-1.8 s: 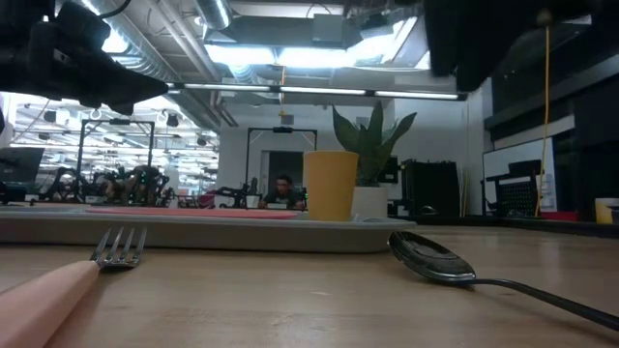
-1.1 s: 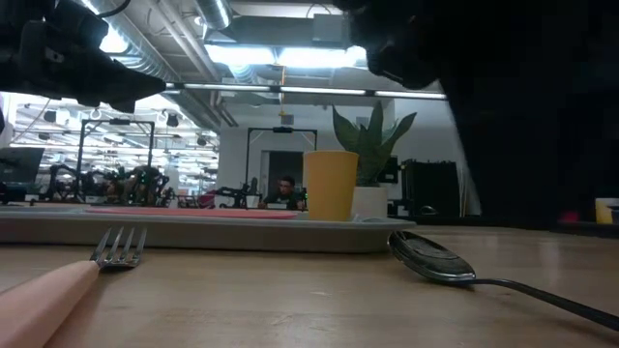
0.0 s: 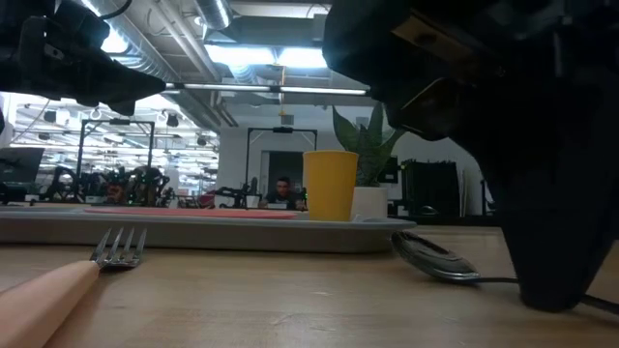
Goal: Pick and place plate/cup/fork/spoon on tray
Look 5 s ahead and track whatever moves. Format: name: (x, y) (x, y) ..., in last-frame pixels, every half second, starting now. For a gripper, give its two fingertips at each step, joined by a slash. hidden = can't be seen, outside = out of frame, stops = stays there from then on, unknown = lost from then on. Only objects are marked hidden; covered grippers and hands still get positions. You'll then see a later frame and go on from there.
metal spoon: (491, 276) (461, 248) (395, 213) (338, 184) (348, 189) (353, 203) (348, 220) (343, 221) (341, 221) (340, 221) (334, 220)
robot's left gripper: (164, 86)/(162, 84) (164, 86)/(162, 84) (164, 87)/(162, 85) (164, 87)/(162, 85) (165, 81)/(163, 79) (165, 77)/(164, 75) stops
robot's right gripper: outside (492, 303)/(494, 303) (355, 184)/(355, 184) (330, 194)/(331, 194) (346, 196)/(347, 196) (342, 219)/(343, 219) (341, 238)/(346, 239) (332, 237)/(338, 238) (331, 237)/(337, 237) (331, 236)/(337, 237) (317, 233)/(323, 234)

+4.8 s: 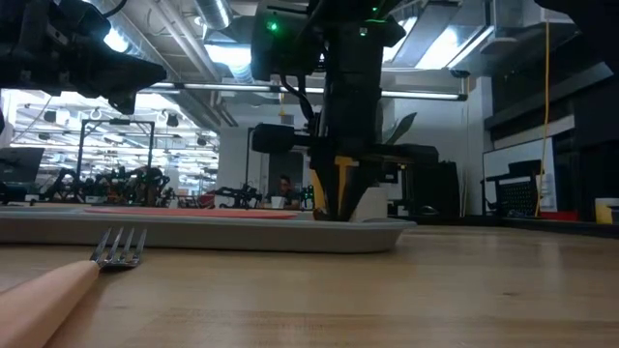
robot's right gripper: (327, 236)/(333, 236) (316, 232)/(322, 233) (317, 232)/(323, 233) (327, 234)/(333, 234) (331, 234)/(341, 235) (320, 215)/(336, 217) (252, 156)/(270, 164) (266, 155)/(283, 161) (247, 47)/(248, 47) (296, 59)/(296, 59) (435, 93)/(435, 93)

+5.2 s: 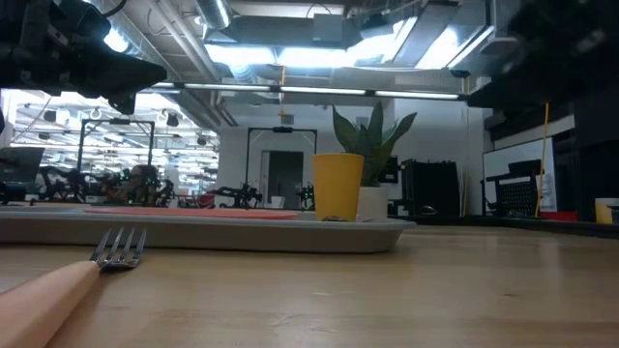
robot's left gripper: (166, 74)/(164, 72) (166, 74)/(164, 72) (166, 74)/(164, 72) (166, 74)/(164, 72) (166, 74)/(164, 72) (166, 74)/(164, 72) (166, 71)/(165, 69) outside (211, 16)/(213, 10) outside (196, 22)/(196, 22)
robot's right gripper: (468, 109)/(468, 109) (499, 101)/(498, 101) (490, 99)/(489, 99) (504, 88)/(503, 89) (523, 95)/(522, 96) stops

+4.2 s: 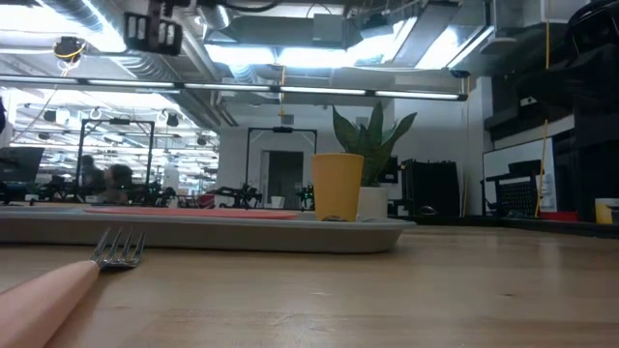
fork with peach handle: (62, 290) (62, 290) (62, 290) (62, 290) (62, 290) (62, 290) (62, 290) (58, 286) (51, 280) (46, 275) (44, 273)
robot's left gripper: outside outside (203, 29)/(204, 28) (196, 2)/outside (105, 69)/(148, 35) outside/(83, 122) (79, 200)/(146, 185) outside/(98, 194) outside/(83, 320) outside/(87, 322) outside/(66, 327)

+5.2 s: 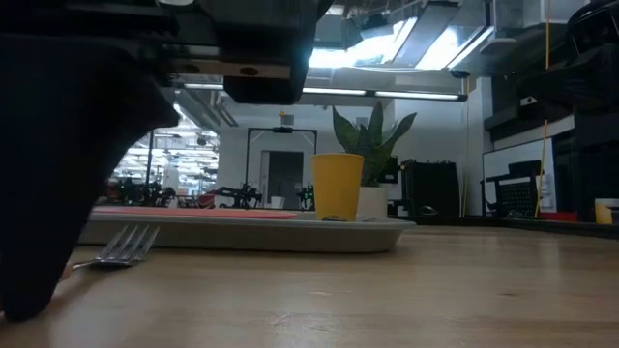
fork with peach handle: (44, 272) (81, 164) (192, 126) (302, 152) (330, 176) (317, 189) (313, 201) (318, 210) (323, 219) (324, 212) (324, 212)
robot's left gripper: outside/(32, 329) (143, 237)/(163, 235) (208, 159)/(228, 156) (322, 165)/(333, 163) (324, 178)/(332, 177) (311, 183)/(318, 182) (310, 204)/(317, 204) (311, 209)/(318, 209) (315, 223)/(325, 223) stops

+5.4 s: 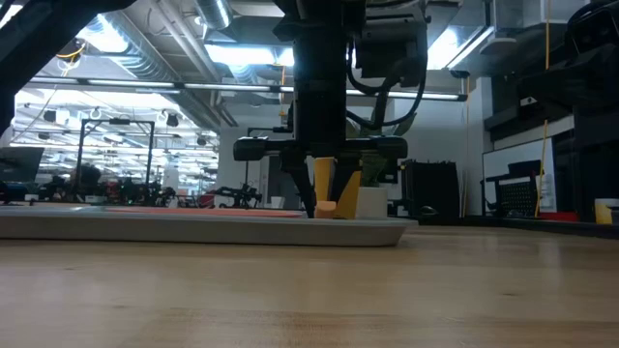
robot's left gripper: (314, 223)/(327, 223) (314, 223)/(327, 223) (313, 223)/(326, 223) (313, 223)/(326, 222) (314, 223)/(327, 222) (319, 222)/(332, 222) (319, 222)/(332, 222) (314, 220)/(335, 220) (342, 219)/(363, 216) (307, 177)/(329, 175) (254, 97)/(265, 101)

